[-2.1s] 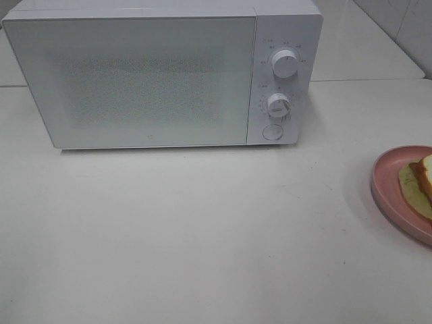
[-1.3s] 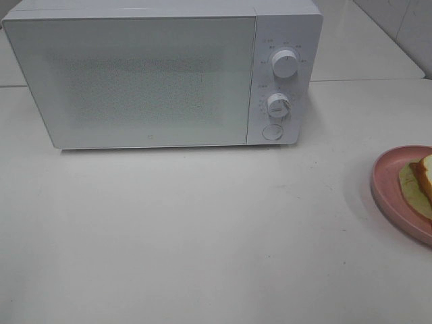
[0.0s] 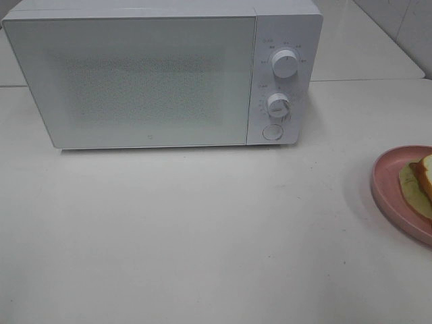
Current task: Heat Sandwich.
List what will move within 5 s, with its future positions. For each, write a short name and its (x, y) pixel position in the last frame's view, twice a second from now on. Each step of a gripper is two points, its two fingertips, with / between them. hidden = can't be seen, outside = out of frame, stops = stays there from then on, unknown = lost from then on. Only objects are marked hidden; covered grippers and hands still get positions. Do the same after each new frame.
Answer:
black gripper: outside outside (377, 86)/(379, 95) (341, 98)/(344, 105) (296, 113)/(299, 119) (275, 137)/(281, 139) (272, 146)/(277, 148) (277, 143)/(281, 146) (285, 140)/(287, 145) (287, 144)/(288, 150) (282, 145)/(283, 151)

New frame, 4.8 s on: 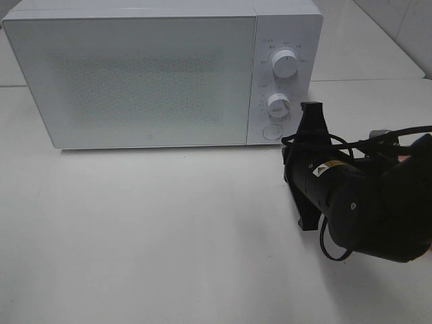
white microwave door: (140, 82) (140, 82) (140, 82) (140, 82) (140, 82) (134, 98) (105, 128) (81, 147) (75, 150) stops
black gripper: (286, 150)/(287, 155) (277, 139)/(277, 144) (272, 133)/(273, 138) (271, 131)/(272, 136) (271, 131)/(272, 136) (269, 130)/(270, 135) (267, 130)/(268, 134) (267, 130)/(267, 134) (267, 130)/(267, 134) (268, 129)/(269, 134) (270, 131)/(271, 135)

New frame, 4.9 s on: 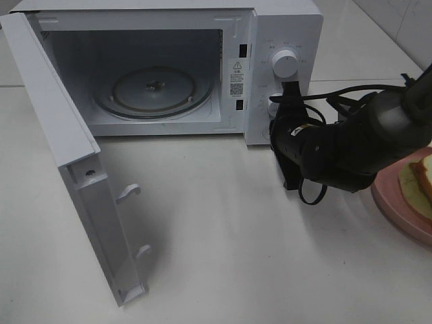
black gripper: (271, 128)/(272, 132) (264, 143)/(266, 147) (262, 165)/(265, 169) (283, 186)/(288, 189) (329, 212)/(342, 210) (346, 200)/(385, 191) (362, 188)/(428, 171) (359, 209)/(422, 189) (359, 216)/(417, 195) (367, 210)/(425, 192) (362, 231)/(414, 213)

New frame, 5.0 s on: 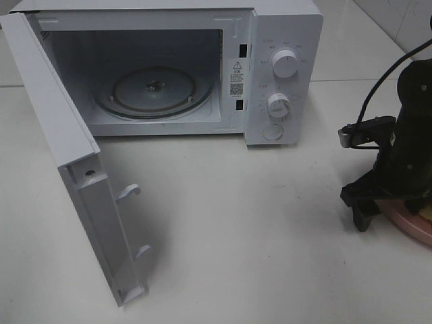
pink plate: (427, 196) (427, 196) (429, 195) (431, 194) (431, 189) hidden hidden hidden hidden (428, 189) (422, 184)
black gripper: (362, 231)/(414, 213) (380, 225)/(400, 213) (389, 219)/(397, 211) (396, 220)/(403, 212) (402, 217)/(409, 209) (409, 222)/(416, 214) (416, 227)/(423, 218) (419, 231)/(425, 222) (416, 235)/(422, 225) (412, 237)/(419, 228) (411, 232)/(417, 221)

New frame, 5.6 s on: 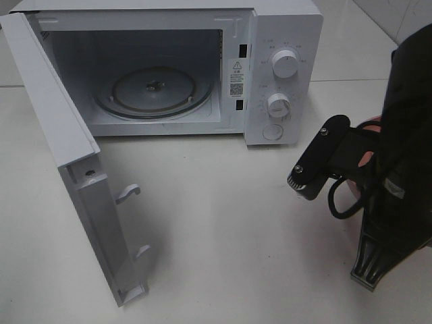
pink plate: (414, 180) (397, 171) (377, 173) (345, 169) (315, 167) (297, 168) (279, 167) (270, 163) (270, 163) (261, 164) (246, 163)
sandwich: hidden (406, 147) (385, 151) (350, 150) (318, 149) (295, 151) (275, 149) (268, 145) (269, 145) (259, 146) (245, 146)
black gripper: (410, 225)/(416, 213) (406, 197)/(412, 177) (400, 182)/(409, 152) (377, 174)/(374, 140) (355, 167)/(342, 132) (341, 167)/(325, 133) (329, 164)/(311, 130) (326, 159)/(308, 125) (327, 158)/(311, 124) (318, 159)/(301, 125) (304, 161)/(286, 127)

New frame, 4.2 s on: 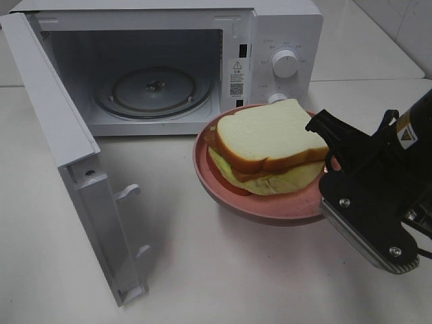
pink plate: (269, 164) (255, 164) (233, 157) (203, 143) (183, 131) (172, 125) (164, 120) (155, 111) (146, 102) (140, 94) (136, 89)
sandwich: (268, 146) (254, 146) (232, 140) (203, 128) (184, 118) (173, 114) (166, 109) (157, 100) (148, 90) (144, 82) (140, 76)
black gripper: (327, 159)/(311, 124) (312, 160)/(295, 126) (288, 153)/(271, 120) (255, 137)/(238, 107) (231, 125)/(215, 97) (217, 118)/(202, 91) (207, 112)/(191, 85) (195, 102)/(180, 76) (184, 93)/(169, 67) (177, 85)/(162, 60) (171, 80)/(157, 55)

